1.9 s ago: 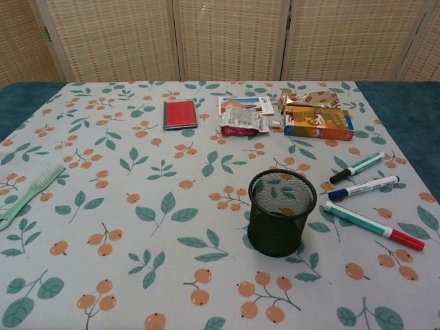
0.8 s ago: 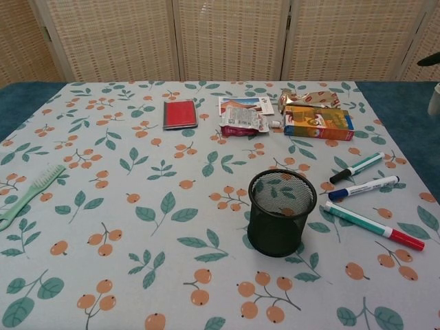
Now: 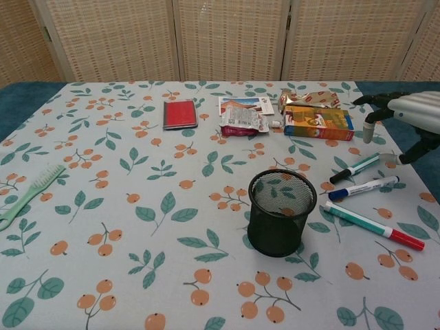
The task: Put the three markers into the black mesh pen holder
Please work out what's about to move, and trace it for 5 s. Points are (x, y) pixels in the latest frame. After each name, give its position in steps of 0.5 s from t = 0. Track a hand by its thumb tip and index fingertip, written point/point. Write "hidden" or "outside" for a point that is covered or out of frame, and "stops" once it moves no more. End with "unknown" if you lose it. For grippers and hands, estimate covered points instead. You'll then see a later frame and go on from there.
green and white marker with black cap: (357, 168) (357, 168) (357, 168) (356, 168) (356, 162) (340, 125) (281, 73) (267, 124) (269, 153) (270, 175) (271, 202)
five-fingered robot hand: (379, 157)/(367, 142) (361, 171)/(349, 156) (356, 174)/(345, 162) (353, 175)/(344, 166) (351, 170)/(346, 161) (334, 130)/(333, 120) (276, 75)/(282, 63) (263, 129)/(267, 115) (268, 159)/(272, 144) (281, 164)/(280, 140) (350, 123)/(334, 77)

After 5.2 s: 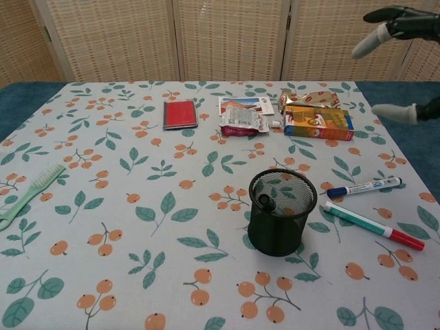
green and white marker with black cap: (271, 210) (271, 210) (271, 210) (271, 210) (271, 210) (271, 210) (271, 210) (271, 210) (271, 211) (274, 211) (282, 210)
white marker with blue cap: (364, 188) (364, 188) (364, 188) (364, 188) (364, 188) (366, 190) (368, 175) (349, 129) (313, 126) (280, 167) (273, 195)
five-fingered robot hand: (373, 109)/(353, 56) (405, 148)/(386, 119) (388, 185)/(372, 165) (369, 194)/(352, 176) (356, 197)/(344, 180) (354, 198)/(348, 185) (352, 180)/(353, 170) (336, 130)/(342, 117) (303, 124)/(312, 110) (273, 163)/(280, 144) (306, 161)/(293, 102)

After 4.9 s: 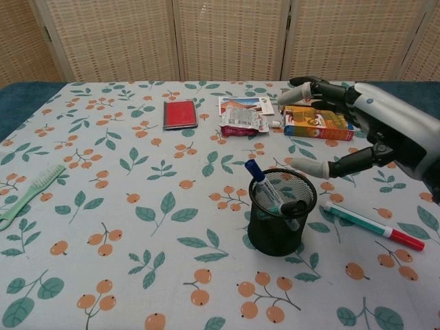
green and white marker with red cap: (374, 226) (374, 226) (374, 226) (374, 226) (374, 226) (375, 223) (379, 214) (379, 212) (377, 210) (376, 208) (373, 198)
five-fingered robot hand: (289, 162)/(278, 103) (415, 156)/(388, 93) (421, 206)/(395, 150) (392, 225)/(371, 175) (380, 233)/(361, 186) (385, 231)/(365, 184) (385, 210)/(365, 167) (360, 215)/(344, 180) (341, 219)/(334, 193) (341, 210)/(341, 195) (340, 197)/(342, 185)

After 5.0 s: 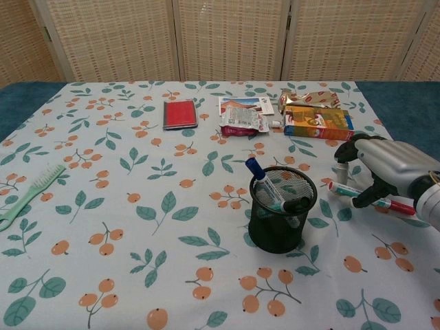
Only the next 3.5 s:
green and white marker with red cap: (373, 198) (345, 177) (306, 139) (283, 114) (291, 140) (291, 199) (288, 195) (288, 195)
five-fingered robot hand: (340, 197)/(342, 185) (328, 173)/(334, 156) (292, 133)/(302, 120) (267, 105)/(279, 92) (278, 125)/(284, 105) (289, 164)/(279, 130) (363, 116)/(340, 6) outside

